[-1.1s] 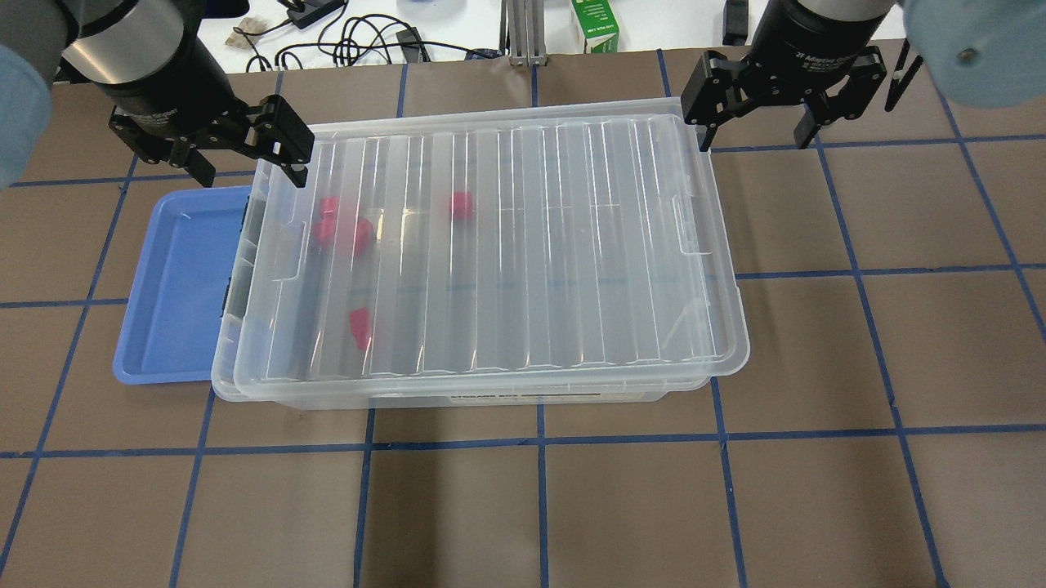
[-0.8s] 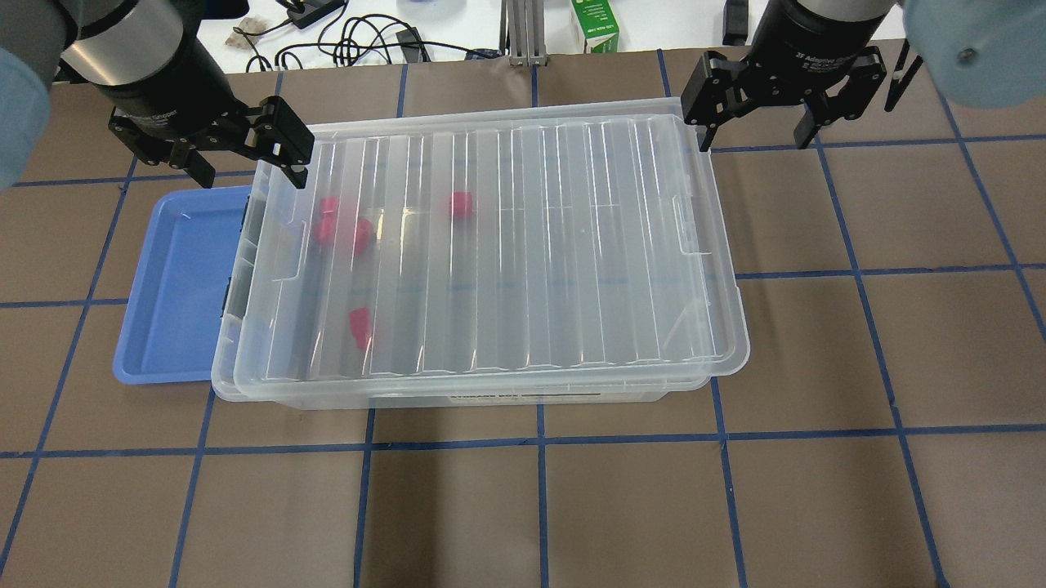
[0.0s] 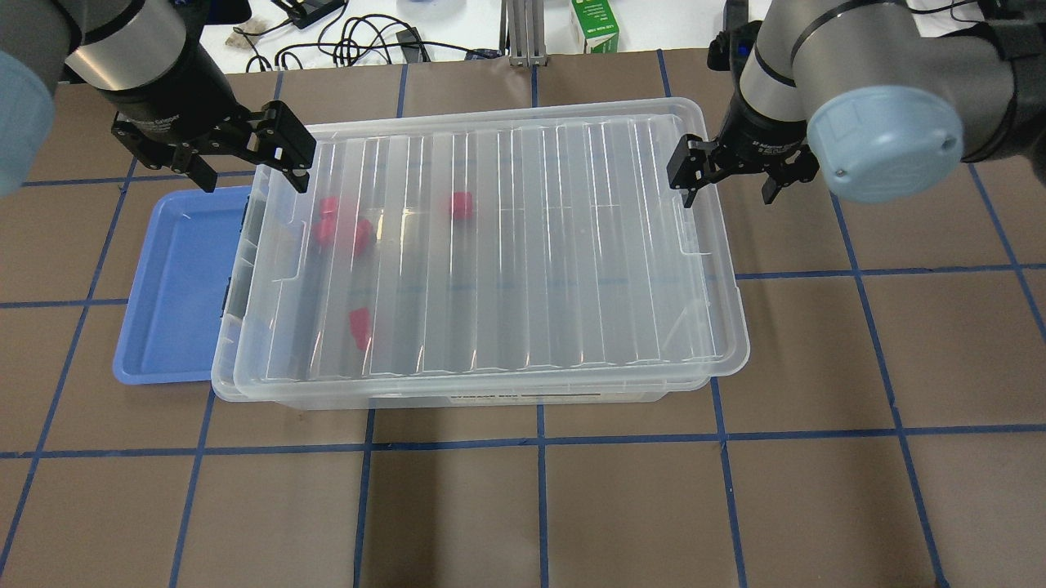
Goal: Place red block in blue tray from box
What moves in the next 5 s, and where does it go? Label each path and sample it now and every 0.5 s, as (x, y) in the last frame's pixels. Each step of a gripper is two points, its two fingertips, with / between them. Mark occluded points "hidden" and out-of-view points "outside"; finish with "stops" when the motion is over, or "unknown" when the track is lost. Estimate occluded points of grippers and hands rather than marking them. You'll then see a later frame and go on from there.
clear plastic lid: (489, 245) (496, 245) (542, 243) (599, 240) (646, 238) (659, 237) stops
robot's left gripper: (218, 184)/(302, 184) (218, 185)/(302, 185) (218, 185)/(302, 185) (217, 184)/(302, 184) (217, 185)/(302, 184) (236, 206)/(316, 205) (283, 256)/(351, 254) (303, 305)/(367, 298) (323, 330)/(382, 321) (333, 335)/(388, 324) (346, 329)/(379, 323)
robot's right gripper: (692, 196)/(765, 194) (691, 219)/(760, 215) (753, 217)/(822, 212) (818, 211)/(889, 208) (854, 209)/(926, 208) (867, 205)/(940, 205) (870, 155)/(956, 153) (810, 136)/(903, 133) (730, 148)/(820, 152) (732, 147)/(823, 149) (735, 145)/(827, 146)

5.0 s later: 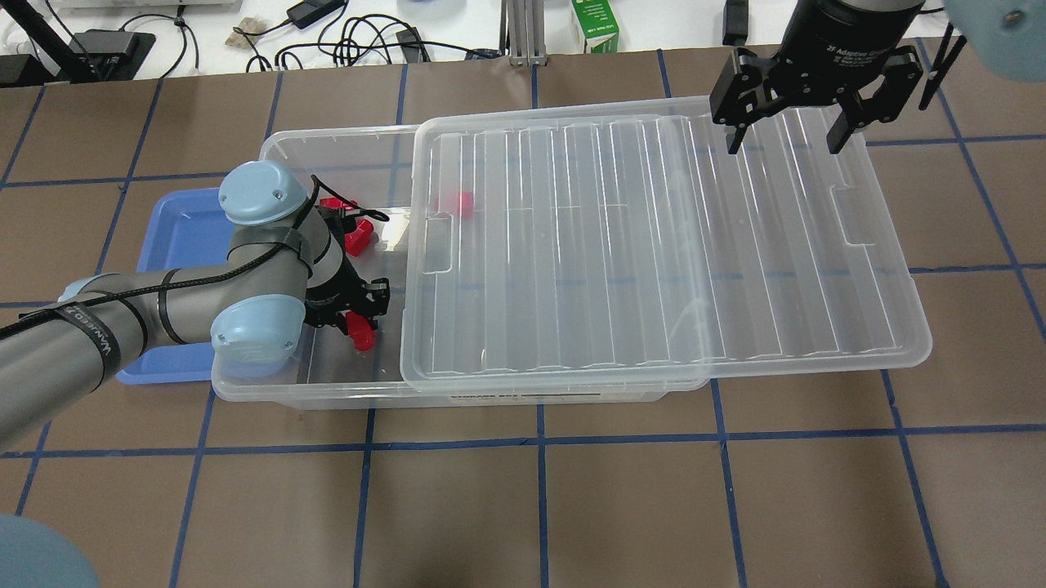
clear plastic lid: (659, 237) (659, 237) (659, 237) (659, 237) (659, 237) (659, 237) (656, 237) (621, 239) (554, 242) (528, 243) (503, 245)
red block: (360, 328) (333, 292) (263, 234) (173, 234) (139, 267) (159, 291) (177, 312) stops
robot's left gripper: (346, 329)/(378, 322) (328, 296)/(351, 290) (263, 227)/(289, 221) (149, 226)/(174, 224) (148, 274)/(168, 274) (168, 294)/(189, 294) (143, 266)/(187, 269) (141, 188)/(200, 191) (201, 158)/(283, 163) (215, 170)/(298, 175) (211, 167)/(296, 172)
robot's right gripper: (735, 146)/(827, 146) (736, 160)/(827, 161) (736, 165)/(827, 166) (819, 150)/(908, 141) (965, 181)/outside (926, 234)/(1001, 231) (910, 245)/(983, 243) (869, 243)/(940, 241) (790, 238)/(862, 239) (745, 240)/(817, 241) (749, 201)/(825, 202)

